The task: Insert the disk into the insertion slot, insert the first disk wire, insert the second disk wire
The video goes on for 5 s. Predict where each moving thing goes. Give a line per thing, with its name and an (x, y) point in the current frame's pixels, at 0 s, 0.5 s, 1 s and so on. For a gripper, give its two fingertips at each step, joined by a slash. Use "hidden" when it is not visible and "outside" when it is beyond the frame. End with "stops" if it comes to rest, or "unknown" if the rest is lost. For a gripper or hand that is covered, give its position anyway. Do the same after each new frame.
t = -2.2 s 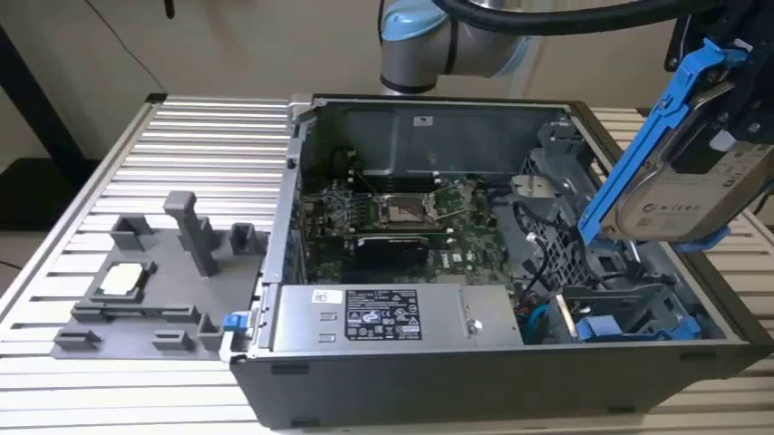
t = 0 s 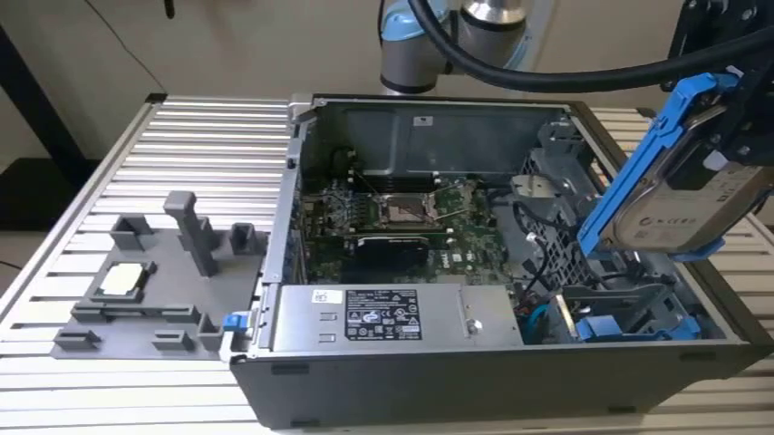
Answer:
hard disk in blue caddy: (703, 173) (702, 179) (702, 185) (700, 191) (698, 198) (695, 205) (692, 213) (688, 220) (683, 226) (679, 232) (676, 237)
gripper: (664, 164)/(682, 185) (663, 171)/(681, 192) (662, 178)/(680, 199) (661, 185)/(679, 206) (660, 191)/(678, 213) (658, 198)/(676, 219) (656, 204)/(672, 226) (653, 211)/(669, 233) (650, 217)/(666, 239) (647, 224)/(663, 245) (644, 228)/(660, 250)

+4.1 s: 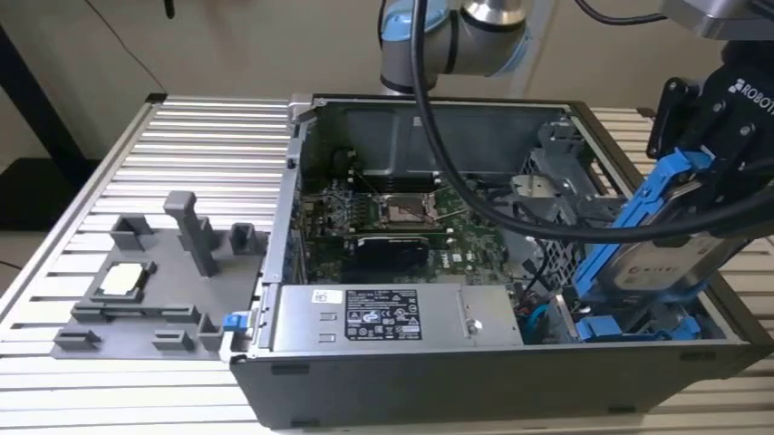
hard disk in blue caddy: (682, 227) (679, 233) (675, 237) (672, 240) (669, 244) (665, 248) (662, 253) (657, 258) (652, 263) stops
gripper: (649, 219)/(665, 240) (647, 224)/(662, 246) (644, 229)/(659, 251) (641, 232)/(657, 253) (639, 235)/(654, 256) (636, 239)/(650, 260) (632, 243)/(647, 264) (628, 248)/(642, 270) (623, 255)/(636, 276) stops

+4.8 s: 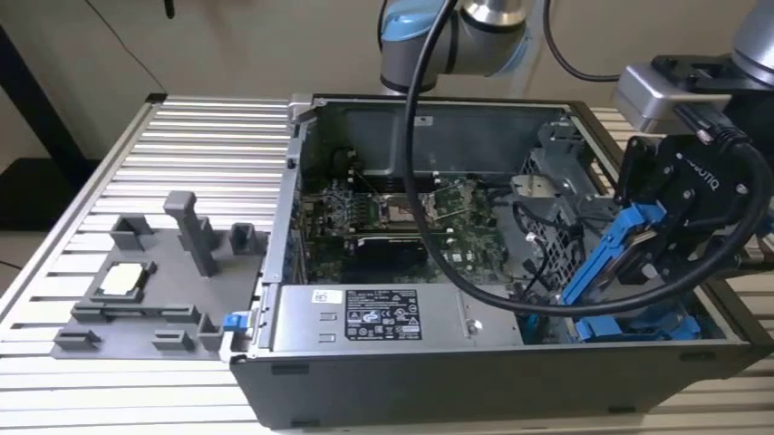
hard disk in blue caddy: (648, 266) (647, 265) (647, 265) (644, 269) (627, 293) (610, 317) (603, 326) stops
gripper: (617, 256)/(630, 277) (616, 255)/(629, 276) (615, 253)/(627, 274) (614, 253)/(627, 274) (613, 249)/(629, 277) (615, 246)/(632, 274) (619, 241)/(636, 269) (620, 240)/(638, 268) (621, 237)/(639, 265) (626, 233)/(643, 261) (631, 230)/(649, 258)

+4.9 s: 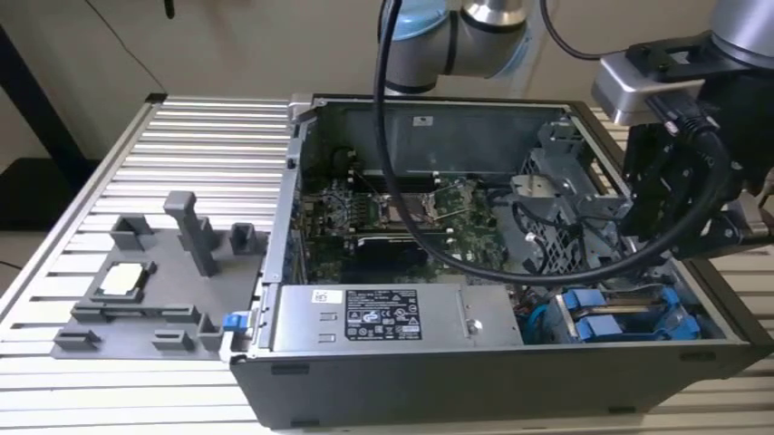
gripper: (631, 231)/(648, 259) (633, 227)/(650, 255) (636, 225)/(654, 252) (638, 222)/(656, 249) (633, 218)/(652, 245) (635, 218)/(655, 244) (639, 216)/(659, 242) (639, 215)/(661, 241) (639, 216)/(661, 241) (642, 220)/(657, 238) (643, 221)/(655, 236)

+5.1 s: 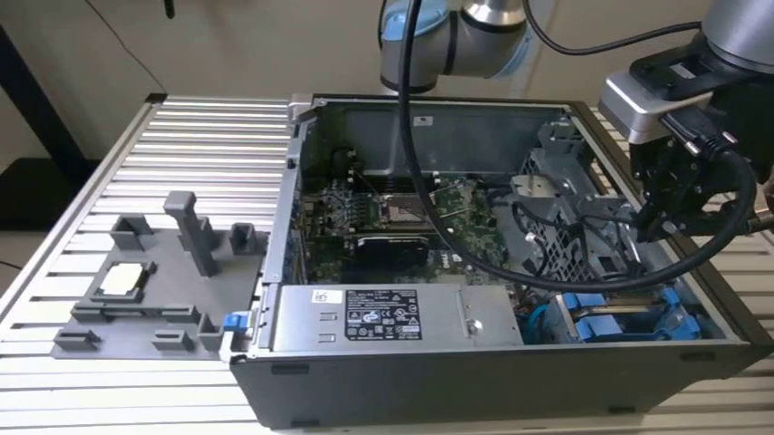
gripper: (645, 224)/(653, 234) (646, 225)/(652, 233) (647, 226)/(653, 234) (650, 231)/(656, 238) (654, 236)/(660, 244) (658, 242)/(665, 251) (660, 247)/(667, 256) (658, 251)/(665, 259) (657, 254)/(664, 262) stops

